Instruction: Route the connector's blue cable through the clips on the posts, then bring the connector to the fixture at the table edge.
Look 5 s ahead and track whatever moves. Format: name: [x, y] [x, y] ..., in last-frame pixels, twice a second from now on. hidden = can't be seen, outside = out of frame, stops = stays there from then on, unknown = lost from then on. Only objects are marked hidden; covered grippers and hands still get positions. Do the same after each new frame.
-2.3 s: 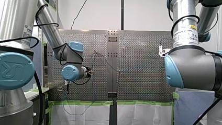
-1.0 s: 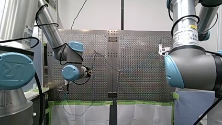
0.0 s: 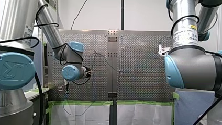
robot's right gripper: [164, 53] [164, 52] [165, 53] [165, 52] [165, 52] [165, 52] [166, 52] [167, 52] [170, 53] [174, 52] [169, 47]

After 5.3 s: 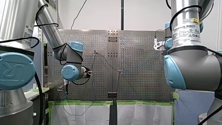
robot's left gripper: [88, 73] [91, 70] [91, 69] [91, 69] [90, 69] [90, 67] [87, 69] [85, 70] stops
robot's right gripper: [166, 46] [160, 47] [155, 57] [148, 62] [140, 62] [135, 65] [129, 68] [126, 70] stops

